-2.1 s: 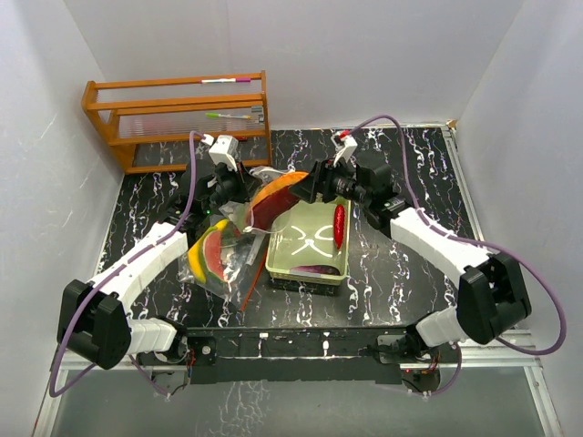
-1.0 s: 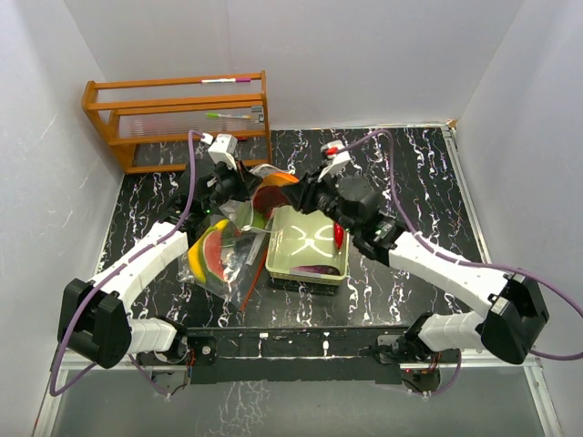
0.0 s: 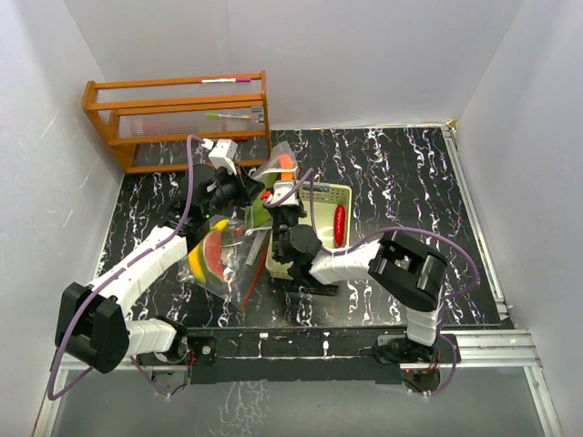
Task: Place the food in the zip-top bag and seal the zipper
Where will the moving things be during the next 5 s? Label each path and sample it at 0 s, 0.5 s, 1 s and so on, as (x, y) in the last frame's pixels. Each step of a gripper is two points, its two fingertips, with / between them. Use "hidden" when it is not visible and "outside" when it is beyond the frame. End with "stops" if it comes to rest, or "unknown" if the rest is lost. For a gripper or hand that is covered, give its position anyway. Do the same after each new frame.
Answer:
clear zip-top bag with white dots: (271, 188) (261, 199) (254, 209) (257, 209) (259, 208) (257, 204) (254, 196) (250, 196) (245, 199) (241, 201) (239, 202)
orange and dark red food slice: (285, 178) (279, 191) (276, 204) (276, 205) (276, 206) (269, 202) (259, 196) (251, 198) (244, 202) (237, 206) (234, 206)
robot's left gripper: (264, 184)/(265, 185) (268, 187)/(269, 187) (266, 187)/(267, 188) (266, 189)/(267, 189) (266, 189)/(267, 189) (266, 190)/(267, 190) (255, 187)/(257, 187) (210, 178)/(211, 178) (228, 180)/(229, 180) (220, 179)/(222, 179) (214, 179)/(215, 179)
robot's right gripper: (286, 179)/(293, 178) (273, 184)/(280, 183) (260, 202)/(285, 192) (304, 197)/(312, 195) (290, 216)/(296, 213) (287, 224)/(294, 222) (275, 204)/(277, 203) (257, 176)/(260, 176) (254, 199)/(262, 195) (284, 192)/(303, 187) (313, 227)/(333, 225)

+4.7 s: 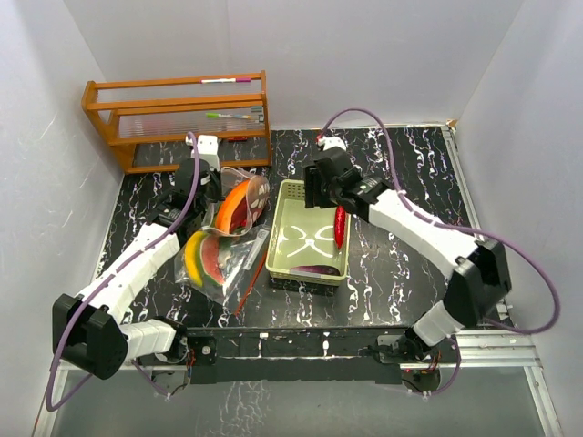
red chili pepper: (339, 225) (341, 226) (344, 227) (343, 227) (338, 230) (334, 232) (336, 234) (329, 226) (283, 223) (249, 214) (244, 209)
robot's right gripper: (306, 199)/(325, 197) (319, 231)/(339, 229) (327, 228)/(349, 227) (333, 229)/(345, 227) (311, 233)/(313, 233) (317, 227)/(340, 225) (326, 233)/(346, 233) (330, 224)/(337, 224) (275, 205)/(280, 202) (248, 217)/(253, 217) (241, 217)/(246, 219)

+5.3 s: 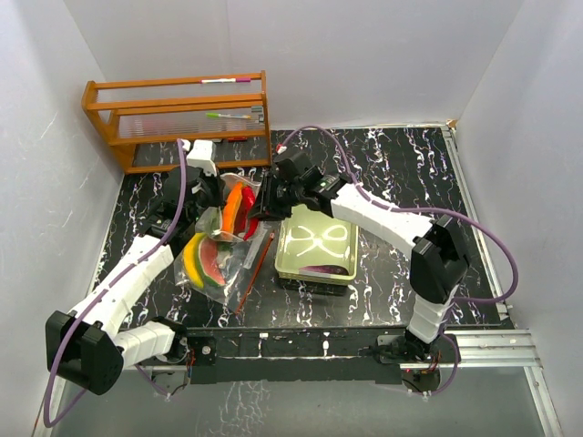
clear zip-top bag with white dots: (230, 208) (233, 205) (233, 207) (232, 208) (233, 206) (240, 196) (241, 193) (234, 202) stops
orange and dark red food slice: (234, 208) (233, 201) (233, 204) (233, 206) (233, 203) (238, 197) (233, 193) (229, 199) stops
red chili pepper: (251, 212) (244, 203) (244, 211) (245, 216) (246, 212) (253, 201) (248, 194) (241, 200) stops
robot's left gripper: (222, 181)/(223, 181) (222, 181)/(224, 181) (222, 181)/(224, 181) (222, 181)/(224, 181) (222, 181)/(224, 181) (217, 180)/(219, 180) (212, 166)/(214, 166) (219, 178)/(221, 178) stops
robot's right gripper: (249, 216)/(255, 218) (245, 200)/(259, 203) (253, 199)/(269, 201) (262, 224)/(277, 224) (258, 224)/(267, 224) (250, 184)/(252, 184) (262, 181)/(264, 181) (289, 205)/(313, 201) (307, 254)/(334, 251) (313, 267)/(339, 261) (317, 280)/(340, 272)

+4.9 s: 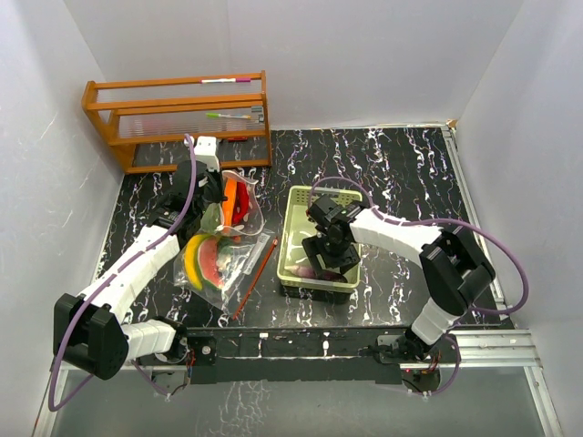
orange and dark red food slice: (230, 202) (230, 202) (230, 202) (230, 202) (231, 204) (232, 206) (236, 207) (239, 207) (240, 208) (240, 208) (244, 206)
purple eggplant: (319, 274) (318, 264) (301, 219) (268, 215) (254, 208) (248, 204) (247, 200) (251, 212) (253, 213) (252, 213) (257, 209)
robot's left gripper: (219, 178)/(221, 178) (219, 178)/(221, 178) (218, 178)/(220, 178) (219, 178)/(221, 178) (219, 178)/(221, 178) (226, 179)/(228, 179) (233, 181)/(234, 181) (232, 180)/(233, 181) (232, 179)/(233, 179) (232, 179)/(233, 179) (237, 177)/(238, 177)
robot's right gripper: (317, 280)/(341, 272) (318, 270)/(327, 267) (297, 225)/(309, 222) (262, 223)/(273, 220) (248, 214)/(259, 213) (243, 208)/(254, 208) (240, 203)/(255, 204) (256, 199)/(277, 199) (258, 218)/(275, 218) (263, 220)/(265, 220) (264, 188)/(266, 188)

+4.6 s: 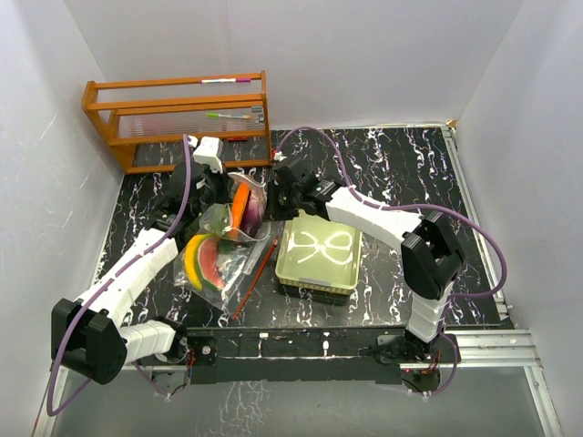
clear zip-top bag with white dots: (237, 210) (247, 205) (257, 200) (257, 196) (257, 191) (255, 188) (254, 186) (254, 186) (254, 186) (256, 195) (258, 209)
orange and dark red food slice: (240, 208) (245, 206) (251, 203) (252, 200) (251, 198) (250, 196) (250, 194) (250, 194) (250, 194) (249, 204) (249, 218)
red chili pepper: hidden hidden (266, 189) (266, 187) (265, 185) (261, 183) (259, 184) (259, 184) (259, 184) (261, 200) (265, 223)
purple eggplant: (252, 213) (258, 208) (263, 202) (263, 197) (262, 192) (259, 187) (258, 182) (258, 181) (258, 181) (262, 199) (269, 225)
red-zippered bag with banana and watermelon: (223, 266) (224, 267) (224, 268) (224, 268) (224, 268) (224, 268) (224, 268) (224, 268) (224, 268) (223, 274) (221, 283)
robot's left gripper: (232, 179)/(233, 179) (238, 181)/(239, 181) (246, 198)/(259, 200) (241, 199)/(265, 211) (243, 223)/(263, 235) (244, 233)/(272, 245) (233, 227)/(264, 234) (238, 221)/(263, 228) (245, 220)/(264, 225) (253, 222)/(255, 222) (233, 206)/(236, 207)
robot's right gripper: (264, 218)/(266, 218) (268, 191)/(270, 191) (276, 188)/(278, 189) (275, 186)/(277, 187) (270, 173)/(271, 174) (266, 164)/(268, 165) (266, 164)/(267, 165) (266, 164)/(267, 165) (266, 164)/(268, 165) (266, 165)/(268, 166) (281, 178)/(288, 180)

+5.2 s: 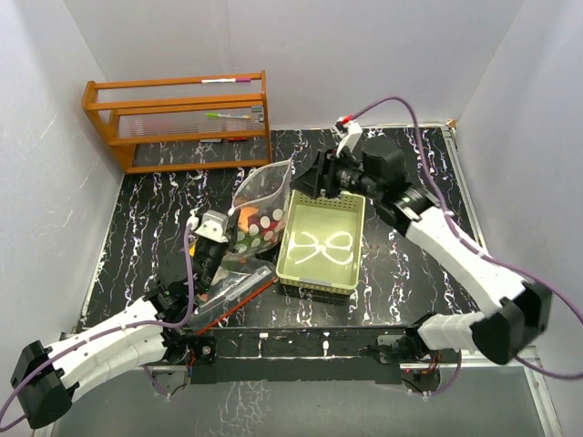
clear zip-top bag with white dots: (260, 210) (257, 220) (255, 230) (255, 233) (254, 235) stops
orange and dark red food slice: (251, 219) (249, 224) (248, 228) (249, 233) (250, 237) (248, 236) stops
red chili pepper: (266, 225) (264, 234) (262, 244) (265, 248) stops
purple eggplant: (271, 228) (268, 232) (265, 236) stops
robot's left gripper: (237, 207)/(240, 208) (245, 205)/(248, 207) (248, 205)/(250, 208) (252, 215)/(254, 217) (254, 214)/(256, 217) (253, 214)/(255, 217) (251, 213)/(253, 216) (246, 214)/(248, 216) (238, 208)/(240, 211) (245, 208)/(247, 211) (249, 209)/(251, 212)
robot's right gripper: (290, 182)/(302, 179) (292, 196)/(299, 179) (276, 191)/(276, 167) (268, 208)/(260, 186) (251, 217)/(244, 201) (246, 217)/(241, 203) (244, 214)/(242, 209) (244, 212)/(242, 208) (260, 209)/(255, 191) (255, 213)/(243, 187) (241, 217)/(233, 201)

